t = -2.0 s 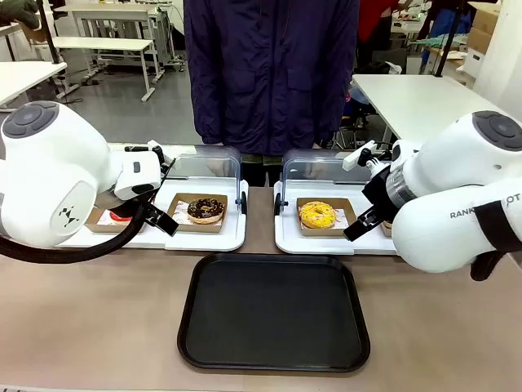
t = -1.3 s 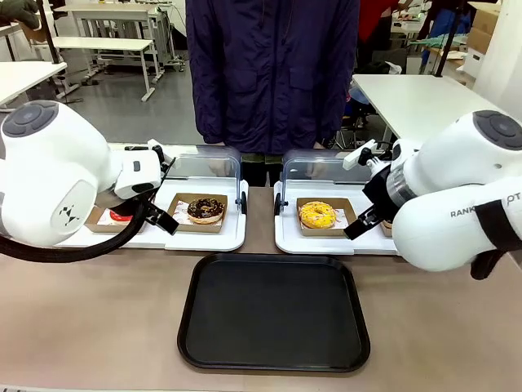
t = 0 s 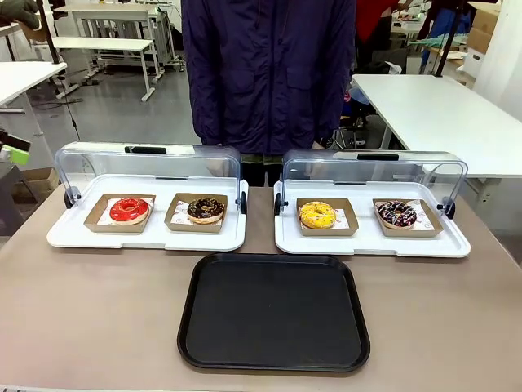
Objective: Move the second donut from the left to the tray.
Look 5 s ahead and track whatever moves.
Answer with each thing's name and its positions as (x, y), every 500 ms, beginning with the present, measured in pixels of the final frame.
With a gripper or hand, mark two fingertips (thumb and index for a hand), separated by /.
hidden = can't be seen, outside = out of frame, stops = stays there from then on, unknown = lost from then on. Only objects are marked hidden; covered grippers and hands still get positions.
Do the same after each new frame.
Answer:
robot's left gripper: (24, 160)/(26, 147) (2, 165)/(6, 148) stops

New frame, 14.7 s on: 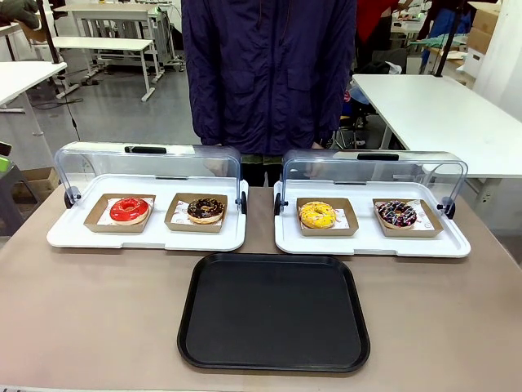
human hand on the left: (223, 171)/(219, 177) (223, 171)/(219, 177) (223, 171)/(219, 177) (223, 171)/(219, 177) (223, 171)/(219, 177) (223, 171)/(219, 177) (223, 171)/(219, 177) (223, 171)/(219, 177) (219, 150)/(217, 161) (211, 121)/(211, 142) (207, 131)/(202, 153)

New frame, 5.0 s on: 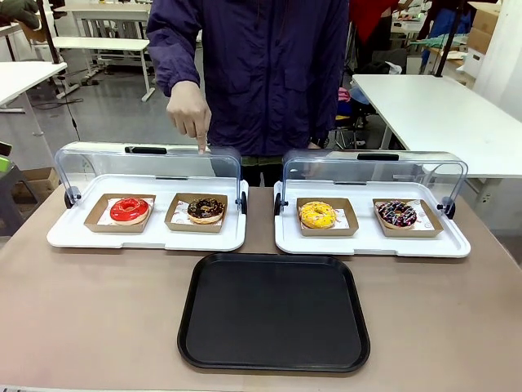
human hand on the right: (304, 172)/(308, 179) (289, 167)/(293, 176) (287, 167)/(291, 175) (296, 168)/(300, 176) (308, 171)/(311, 178) (319, 173)/(322, 179) stops
robot's left gripper: (2, 165)/(6, 149) (2, 165)/(6, 149) (2, 165)/(6, 149) (2, 165)/(6, 149) (17, 128)/(20, 111) (84, 148)/(97, 123) (139, 214)/(153, 181) (158, 234)/(170, 201) (158, 230)/(170, 196) (164, 228)/(174, 200) (172, 235)/(181, 208)

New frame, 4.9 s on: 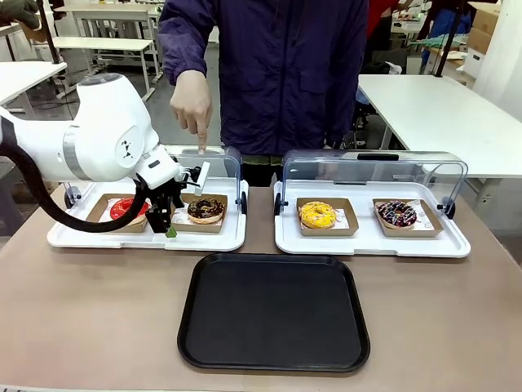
chocolate sprinkle donut in paper box: (197, 212) (197, 212) (197, 212) (197, 212) (199, 212) (198, 211) (198, 207) (196, 197) (207, 213) (229, 233) (254, 262)
human hand on the left: (207, 127)/(202, 153) (207, 127)/(201, 153) (207, 127)/(202, 153) (208, 127)/(202, 153) (209, 127)/(202, 153) (213, 129)/(207, 152) (227, 142)/(223, 150) (227, 169)/(223, 176) (231, 169)/(227, 176) stops
robot's left gripper: (171, 235)/(181, 207) (170, 234)/(179, 207) (169, 234)/(178, 208) (179, 225)/(179, 225) (178, 228)/(178, 226) (177, 228)/(177, 228) (178, 224)/(178, 224) (172, 210)/(172, 210) (184, 230)/(184, 229) (208, 257)/(208, 257) (233, 287)/(233, 286)

